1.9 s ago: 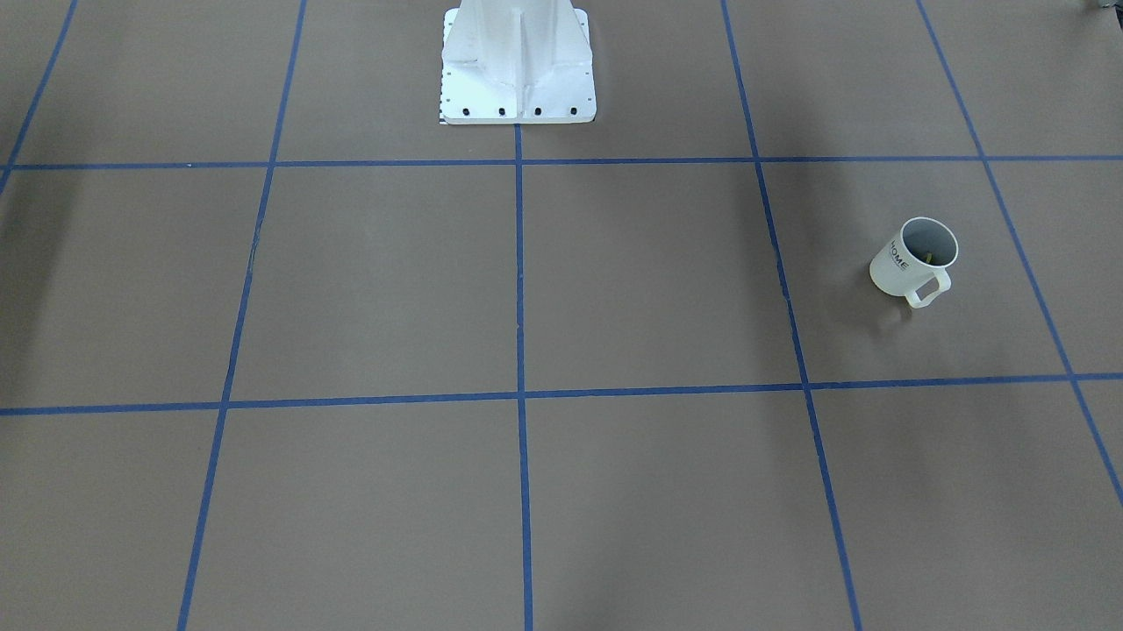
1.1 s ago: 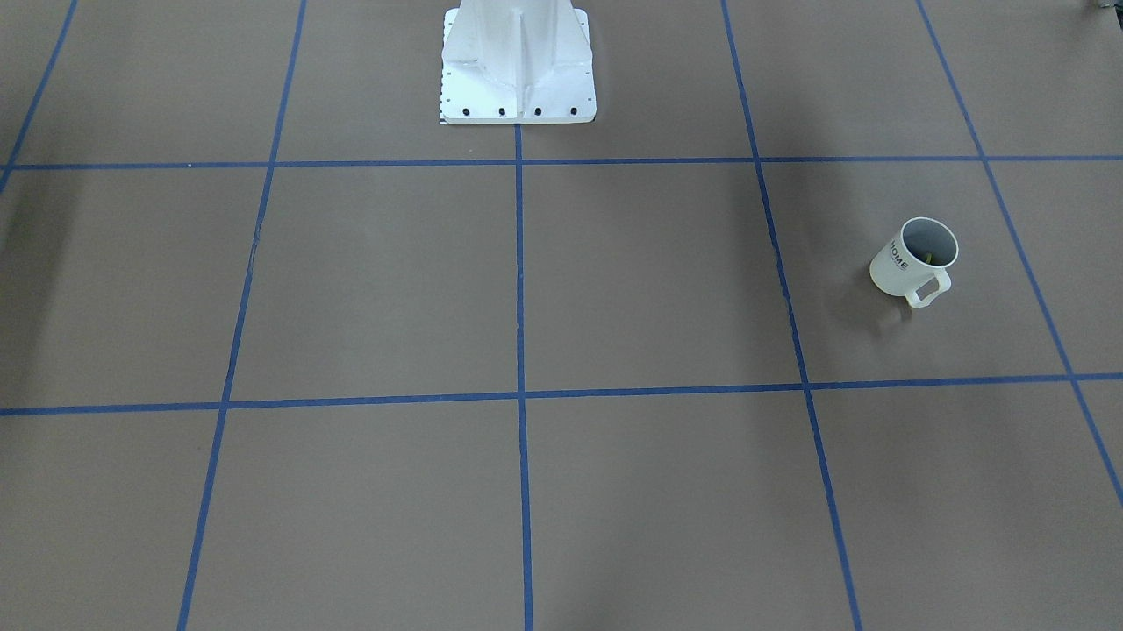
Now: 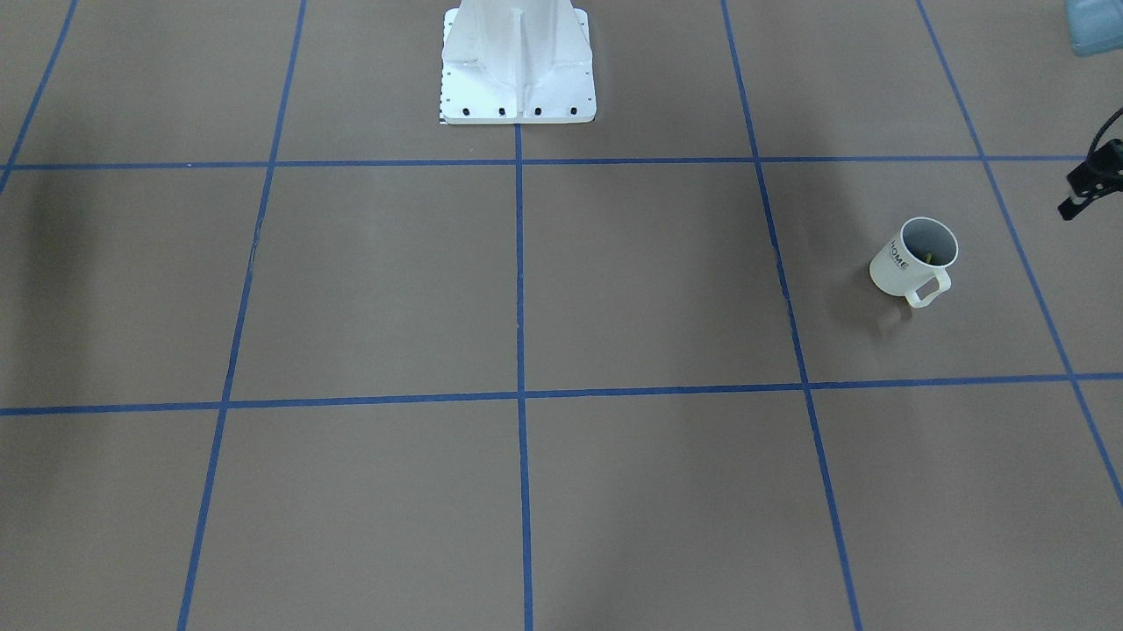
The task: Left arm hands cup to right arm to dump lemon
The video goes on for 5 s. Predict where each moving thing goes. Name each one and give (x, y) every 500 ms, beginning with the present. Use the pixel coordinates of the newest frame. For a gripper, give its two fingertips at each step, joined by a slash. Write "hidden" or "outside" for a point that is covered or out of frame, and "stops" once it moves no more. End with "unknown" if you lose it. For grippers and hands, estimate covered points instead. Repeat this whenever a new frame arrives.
white mug: (914, 261) (914, 261) (910, 259) (905, 257) (877, 281) (819, 339) (743, 380) (618, 365) (570, 341) (521, 317) (496, 297)
yellow-green lemon: (921, 263) (921, 263) hidden hidden hidden hidden hidden (613, 367) (565, 343) (518, 320) (492, 300)
robot's left gripper: (1041, 223)/(986, 223) (980, 236)/(927, 240) (951, 246)/(901, 249) (924, 251)/(909, 252) (916, 246)/(914, 246) (881, 298)/(879, 299) (754, 363)/(752, 365) (650, 338)/(649, 340) (589, 314)/(587, 316) (553, 295)/(551, 296) (531, 276)/(529, 277)
robot's right gripper: outside outside outside outside outside outside (252, 364)/(160, 407) (439, 280)/(367, 324) (489, 234)/(423, 266) (495, 231)/(430, 260) (496, 231)/(430, 260)

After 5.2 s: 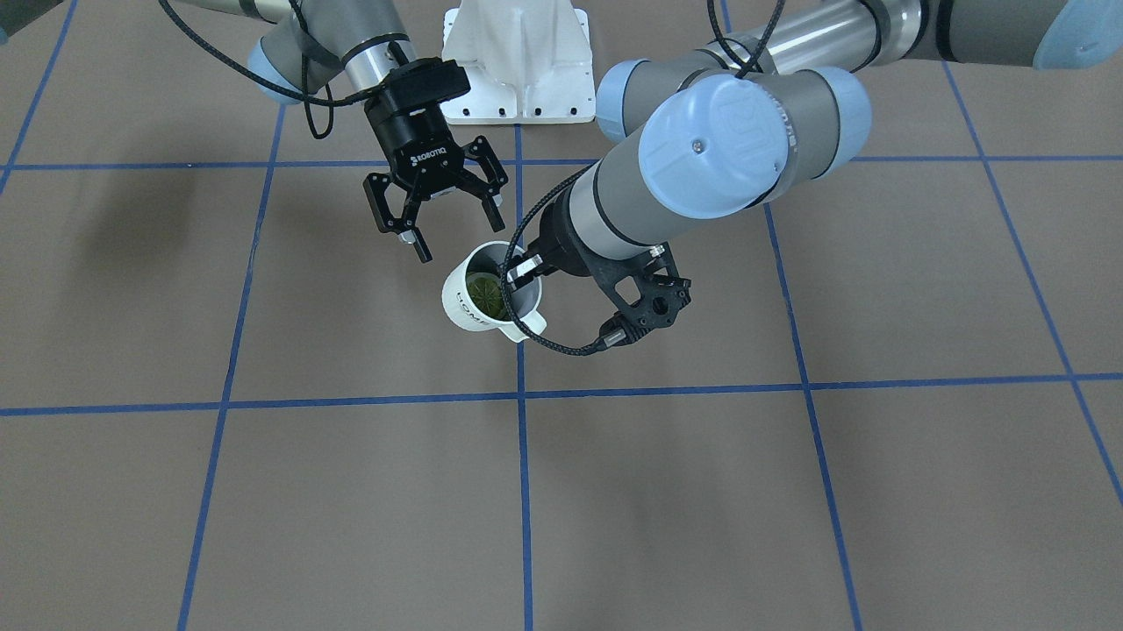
white mug: (490, 289) (480, 270) (472, 252) (471, 244) (469, 238) (467, 233) (452, 235) (398, 256) (343, 278) (300, 294) hidden
yellow-green lemon: (486, 293) (477, 274) (468, 255) (467, 248) (465, 242) (463, 237) (450, 238) (400, 260) (350, 282) (311, 300) hidden
robot's left gripper: (526, 270)/(524, 271) (514, 249)/(512, 251) (506, 235)/(504, 236) (505, 225)/(503, 226) (502, 219)/(499, 220) (499, 215)/(497, 216) (498, 212)/(495, 214) (512, 195)/(473, 209) (562, 209)/(498, 236) (624, 250)/(564, 280) (674, 287)/(616, 314)
robot's right gripper: (496, 232)/(430, 260) (494, 233)/(429, 261) (493, 235)/(427, 263) (493, 235)/(427, 263) (493, 235)/(427, 263) (493, 235)/(427, 264) (493, 236)/(432, 263) (491, 238)/(433, 263) (464, 250)/(403, 274) (293, 320)/(218, 334) (71, 307)/outside

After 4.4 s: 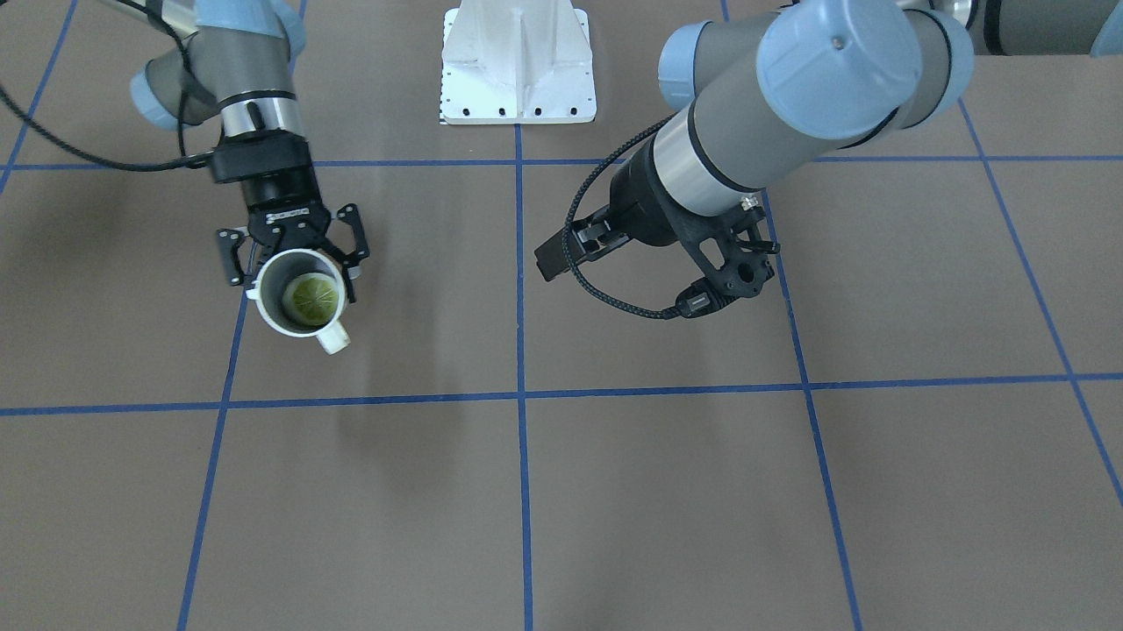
robot's left gripper: (614, 243)/(553, 272) (661, 279)/(603, 308) (713, 299)/(656, 323) (722, 301)/(665, 324) (725, 301)/(669, 324) (733, 301)/(676, 324) stops
robot's right gripper: (339, 305)/(267, 321) (117, 322)/(38, 339) outside outside outside outside outside outside outside outside outside

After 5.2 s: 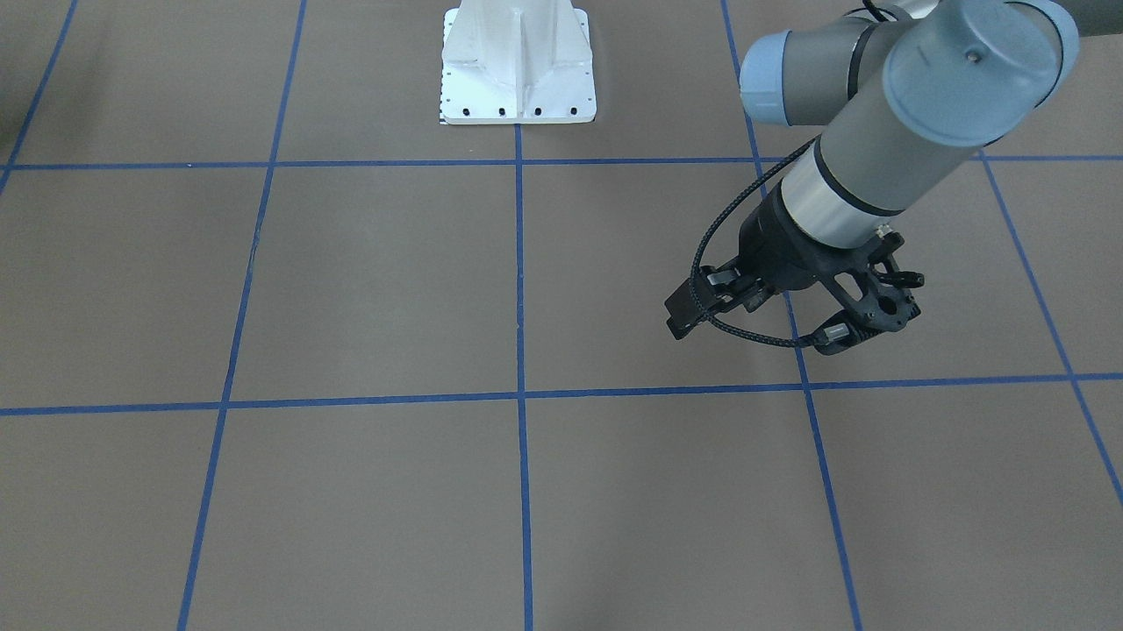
white mug: hidden hidden hidden hidden hidden hidden hidden (240, 429) (306, 380) (417, 295) (463, 259)
robot's left gripper: (740, 307)/(679, 330) (741, 308)/(680, 331) (743, 308)/(682, 332) (743, 309)/(682, 332) (753, 313)/(690, 333) (757, 313)/(695, 332) (754, 308)/(692, 327) (741, 303)/(679, 321) (701, 290)/(636, 307) (649, 278)/(583, 284) (611, 254)/(544, 253)
robot's right gripper: outside outside outside outside outside outside outside (157, 473)/(50, 505) (380, 381)/(301, 395) (459, 305)/(391, 314) (499, 276)/(435, 281)

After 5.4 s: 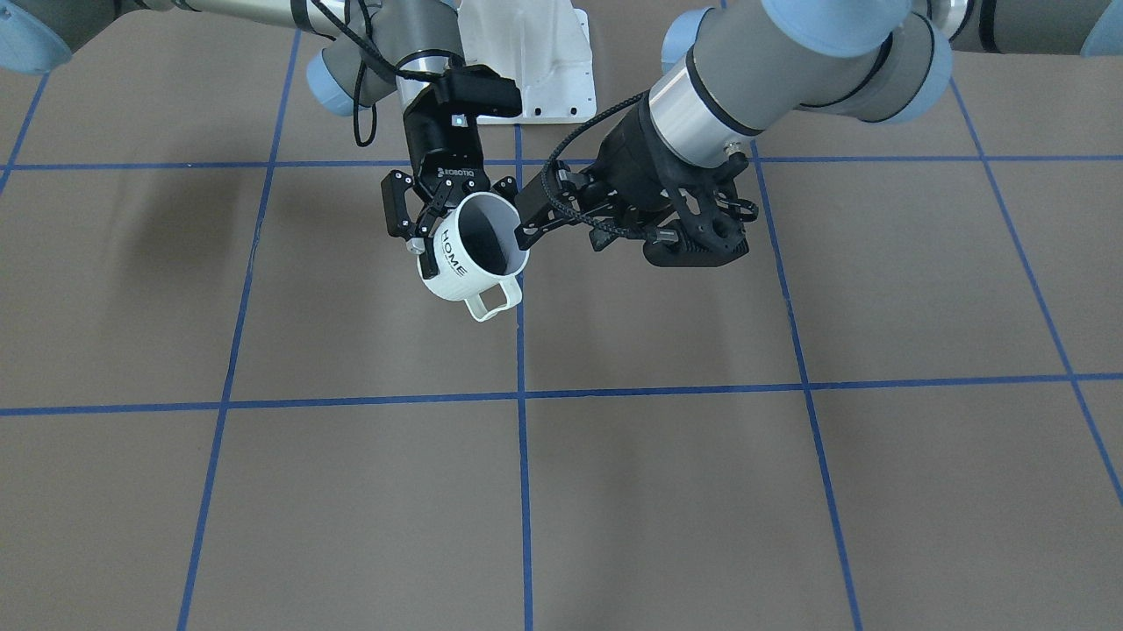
white mug: (472, 251) (473, 249) (473, 248) (474, 247) (474, 247) (474, 247) (475, 246) (500, 263) (562, 304) (718, 332) (873, 360)
robot's left gripper: (594, 246)/(529, 243) (570, 235)/(511, 232) (550, 238)/(506, 237) (530, 242)/(505, 241) (521, 238)/(501, 237) (519, 238)/(503, 237) (518, 240)/(514, 240) (533, 247)/(529, 247) (625, 307)/(621, 308) (767, 404)/(764, 405) (921, 389)/(917, 390)
robot's right gripper: (500, 275)/(436, 279) (500, 274)/(436, 278) (501, 272)/(438, 276) (501, 272)/(437, 276) (501, 272)/(438, 275) (501, 272)/(438, 275) (502, 269)/(431, 273) (501, 269)/(430, 273) (504, 262)/(432, 267) (508, 267)/(428, 289) (397, 339)/(308, 373)

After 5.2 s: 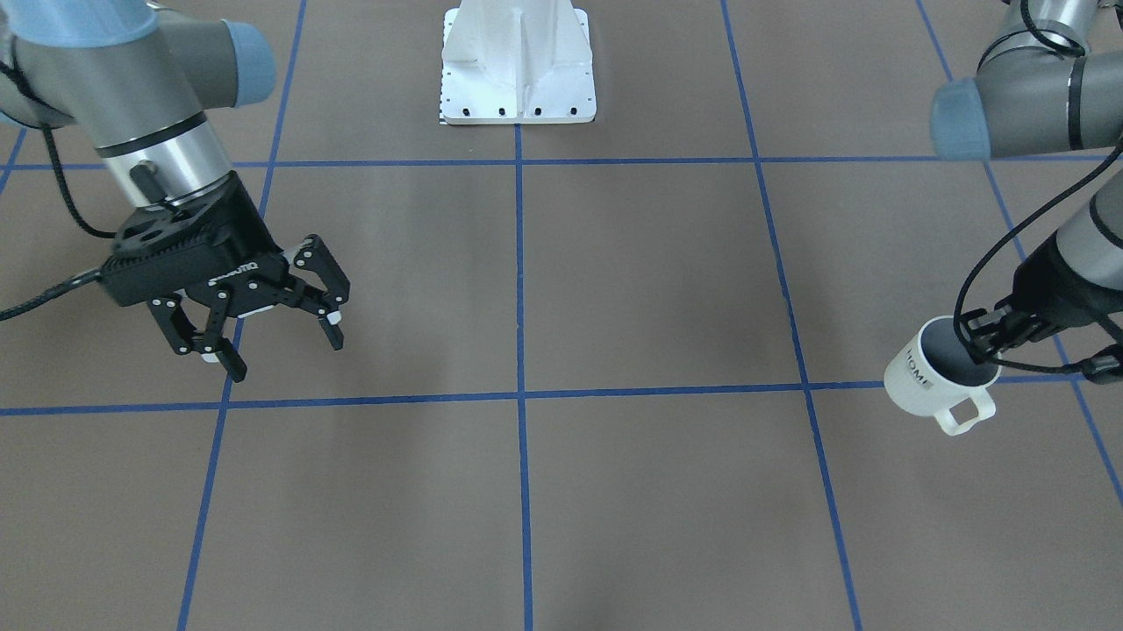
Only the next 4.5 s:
white mug: (941, 372) (961, 328) (977, 287) (951, 276) (925, 265) (914, 261) stops
robot's left gripper: (958, 353)/(954, 354) (988, 283)/(984, 283) (957, 260)/(954, 261) (919, 248)/(915, 249) (942, 231)/(898, 240) (1013, 249)/(950, 251) outside/(1092, 261) outside stops
robot's right gripper: (337, 345)/(246, 374) (202, 302)/(110, 317) (93, 260)/outside (84, 260)/outside (86, 254)/outside (58, 258)/outside outside outside outside outside

